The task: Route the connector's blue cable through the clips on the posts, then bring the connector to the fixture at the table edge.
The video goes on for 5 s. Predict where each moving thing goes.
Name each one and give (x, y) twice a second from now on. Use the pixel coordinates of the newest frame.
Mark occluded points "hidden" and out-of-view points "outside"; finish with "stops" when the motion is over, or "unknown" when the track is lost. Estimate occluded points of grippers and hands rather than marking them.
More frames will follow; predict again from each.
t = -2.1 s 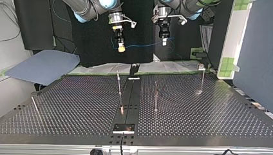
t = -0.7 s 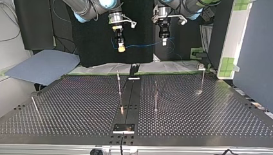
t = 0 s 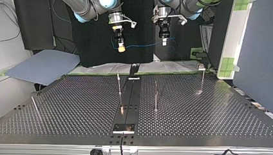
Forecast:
blue cable with connector: (156, 45) (156, 45) (156, 45) (156, 44) (156, 44) (157, 43) (156, 42) (155, 41) (155, 44) (154, 49) (153, 57)
robot's left gripper: (164, 45) (164, 45) (164, 45) (164, 45) (164, 45) (164, 45) (164, 45) (163, 44) (163, 44) (167, 52) (170, 59)
robot's right gripper: (122, 49) (122, 49) (122, 49) (122, 49) (122, 49) (123, 45) (124, 43) (120, 43) (120, 43) (117, 51) (112, 62)

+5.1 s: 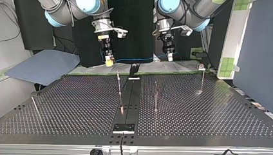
blue cable with connector: (152, 58) (152, 62) (152, 67) (152, 71) (152, 76) (152, 80) (153, 81) (152, 82) (151, 82) (152, 85) (153, 88)
robot's left gripper: (170, 60) (172, 66) (175, 70) (174, 79) (174, 84) (175, 87) (176, 90) (176, 92) (174, 95) (177, 101) (176, 102)
robot's right gripper: (111, 63) (108, 67) (108, 70) (106, 75) (108, 76) (108, 79) (108, 80) (105, 82) (103, 83) (102, 86) (104, 90)

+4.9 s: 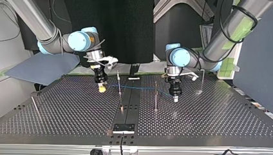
robot's left gripper: (176, 101) (178, 105) (178, 106) (179, 106) (178, 105) (177, 104) (178, 96) (171, 92) (167, 86) (168, 80) (170, 77)
robot's right gripper: (104, 88) (105, 95) (111, 98) (109, 100) (109, 99) (109, 99) (109, 98) (110, 98) (110, 98) (110, 98) (107, 95)

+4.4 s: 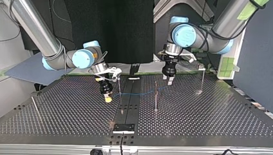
robot's left gripper: (168, 82) (171, 77) (163, 78) (149, 82) (134, 79) (131, 70) (138, 80) (139, 80) (140, 85) (142, 85) (142, 87)
robot's right gripper: (110, 98) (108, 95) (105, 94) stops

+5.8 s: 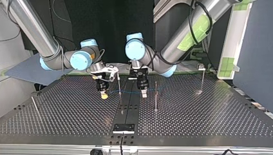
blue cable with connector: (154, 89) (154, 89) (154, 89) (154, 88) (153, 85) (150, 80) (149, 76) (147, 74) (146, 72) stops
robot's left gripper: (145, 94) (146, 95) (144, 96) (146, 95) (144, 90) (141, 81) (141, 75) (139, 70) (138, 70) (135, 70) (135, 69)
robot's right gripper: (106, 94) (106, 94) (106, 94) (106, 94) (104, 90) (102, 86) (101, 80) (101, 71) (97, 70) (95, 69) (94, 72)

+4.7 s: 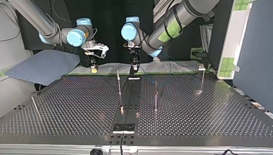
blue cable with connector: (145, 73) (144, 74) (144, 75) (143, 76) (142, 77) (141, 79) (141, 80) (140, 82) stops
robot's left gripper: (136, 69) (135, 70) (131, 71) (131, 71) (130, 74) (130, 75) (131, 81) (132, 83) (131, 86) stops
robot's right gripper: (95, 69) (93, 72) (94, 72) (92, 73) (89, 73) (89, 73) (88, 74) (85, 75) (83, 77) (88, 78) (88, 79)

